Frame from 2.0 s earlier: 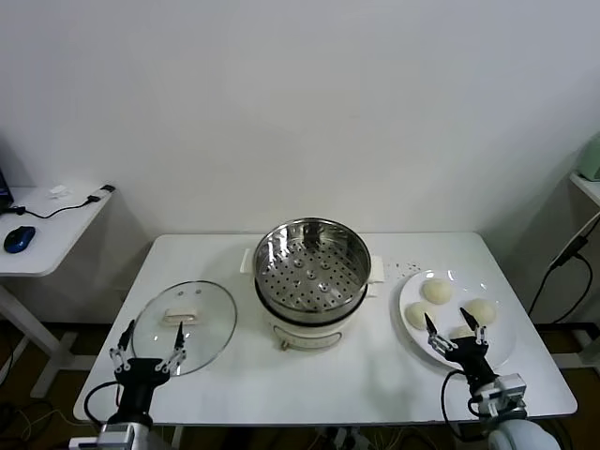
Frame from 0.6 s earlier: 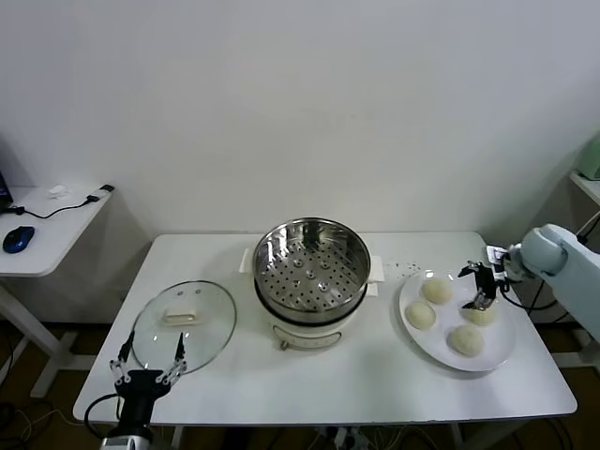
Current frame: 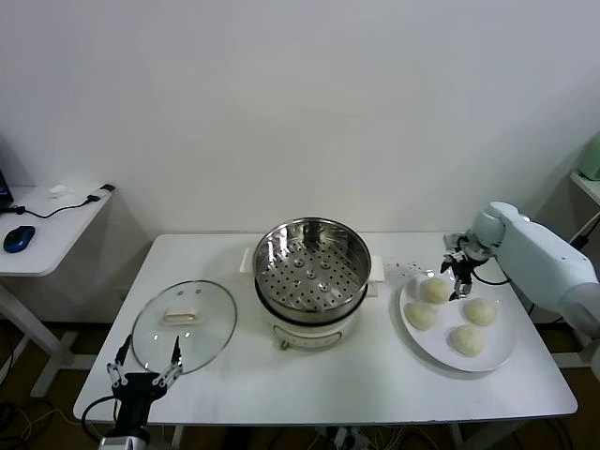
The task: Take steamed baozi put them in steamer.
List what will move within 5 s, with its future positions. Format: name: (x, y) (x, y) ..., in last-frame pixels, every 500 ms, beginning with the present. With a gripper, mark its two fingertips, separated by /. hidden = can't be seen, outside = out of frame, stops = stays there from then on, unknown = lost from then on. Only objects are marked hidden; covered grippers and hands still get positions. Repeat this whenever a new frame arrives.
white baozi: (437, 291) (436, 290) (436, 290) (437, 284) (407, 224) (336, 213) (316, 236) (308, 246) stops
robot's left gripper: (128, 335)/(175, 336) (128, 338)/(174, 339) (127, 340)/(174, 341) (126, 342)/(173, 343) (127, 345)/(174, 346) (129, 347)/(176, 348) (127, 349)/(174, 350) (128, 350)/(175, 351) stops
robot's right gripper: (443, 275)/(451, 303) (436, 279)/(444, 306) (436, 284)/(443, 304) (436, 272)/(443, 291) (390, 215)/(409, 229) (320, 218)/(344, 221) (300, 243)/(322, 243) (297, 252)/(324, 253) (300, 234)/(332, 237) (342, 225)/(372, 246) (417, 249)/(427, 280)

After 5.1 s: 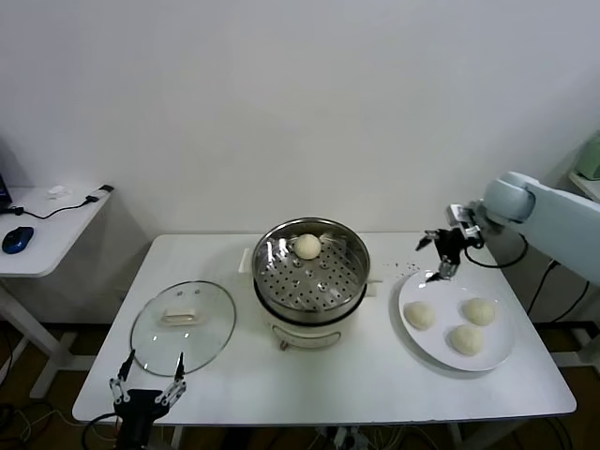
white baozi: (420, 315) (420, 315) (420, 315) (419, 312) (416, 288) (389, 217) (353, 236) (318, 255) (282, 274) stops
robot's left gripper: (132, 350)/(179, 352) (132, 356)/(179, 358) (132, 357)/(179, 359) (132, 359)/(179, 361) (133, 356)/(180, 358) (143, 351)/(190, 355) (140, 355)/(187, 359) stops
robot's right gripper: (425, 259)/(433, 291) (431, 294)/(438, 323) (423, 304)/(429, 332) (422, 307)/(425, 327) (425, 280)/(427, 298) (390, 210)/(392, 228) (313, 212)/(314, 230) (291, 253)/(292, 271) (286, 266)/(288, 287) (294, 250)/(296, 280) (360, 234)/(367, 265)

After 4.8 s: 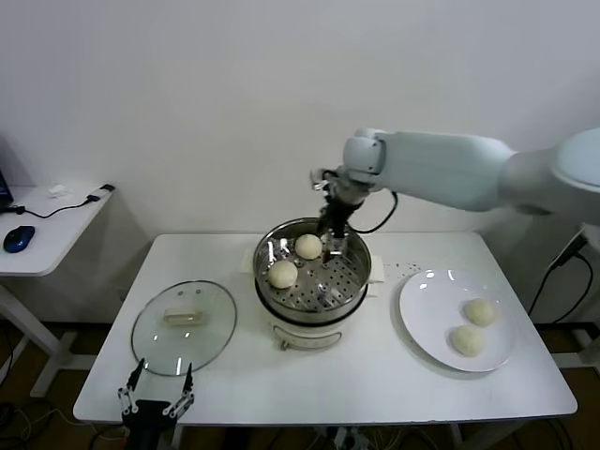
white baozi: (467, 339) (467, 339) (467, 339) (467, 339) (465, 338) (463, 332) (424, 258) (362, 250) (321, 272) (313, 295) (312, 296)
robot's left gripper: (142, 359)/(188, 363) (144, 359)/(191, 363) (144, 363)/(190, 367) (143, 367)/(189, 370) stops
robot's right gripper: (326, 235)/(331, 265) (408, 250)/(416, 281) (454, 305)/(463, 338) (466, 325)/(475, 358) (466, 328)/(474, 354) (465, 324)/(471, 345) (425, 255)/(441, 273) (346, 227)/(369, 233) (308, 275)/(332, 273) (302, 301)/(327, 299) (297, 295)/(333, 293)

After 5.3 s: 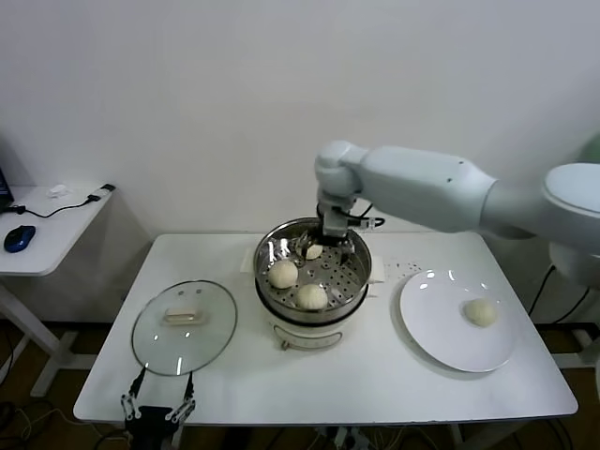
white baozi: (480, 311) (480, 311) (480, 311) (480, 311) (480, 311) (478, 309) (466, 292) (416, 237) (365, 241) (337, 254) (340, 269)
robot's right gripper: (309, 263)/(345, 268) (390, 218)/(408, 247) (459, 265)/(470, 295) (480, 288)/(489, 318) (482, 299)/(491, 329) (481, 304)/(487, 326) (475, 293)/(480, 312) (418, 220)/(420, 239) (348, 213)/(351, 232) (344, 251)/(348, 269) (344, 262)/(348, 284)

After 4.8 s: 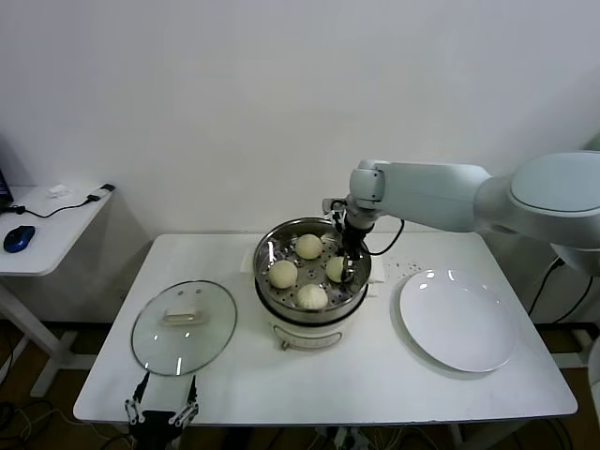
robot's left gripper: (148, 372)/(193, 375) (146, 373)/(191, 375) (147, 370)/(192, 374) (143, 358)/(189, 362) (136, 332)/(183, 339) (130, 315)/(168, 333) (155, 309)/(167, 333) (170, 296)/(176, 320) (172, 290)/(177, 314) (174, 285)/(179, 305) (176, 292)/(179, 299)
robot's right gripper: (343, 262)/(347, 281) (342, 256)/(347, 284) (347, 230)/(351, 258) (347, 201)/(338, 231) (379, 186)/(356, 209) (422, 215)/(393, 227) (455, 254)/(423, 261) (473, 269)/(439, 274) (478, 275)/(444, 279) (482, 284)/(447, 289) (483, 286)/(449, 292)

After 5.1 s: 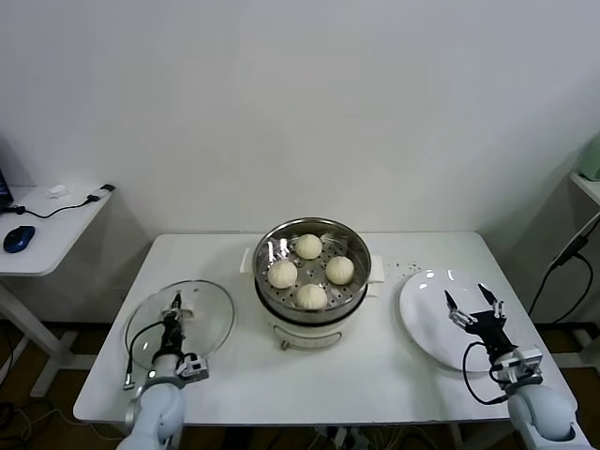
glass lid with white handle: (180, 327) (156, 316) (152, 290) (207, 261) (276, 251) (310, 257) (312, 263) stops
robot's left gripper: (176, 293)/(178, 298) (156, 287)/(156, 289) (127, 257)/(128, 260) (186, 221)/(187, 224) (268, 213)/(268, 216) (307, 218)/(308, 220) (307, 225)/(308, 228) (307, 228)/(307, 231) stops
robot's right gripper: (484, 286)/(449, 292) (486, 283)/(451, 289) (485, 279)/(450, 285) (483, 278)/(449, 283) (492, 280)/(458, 285) (497, 282)/(462, 287) (495, 283)/(460, 288) (496, 285)/(461, 290) (497, 287)/(462, 292) stops

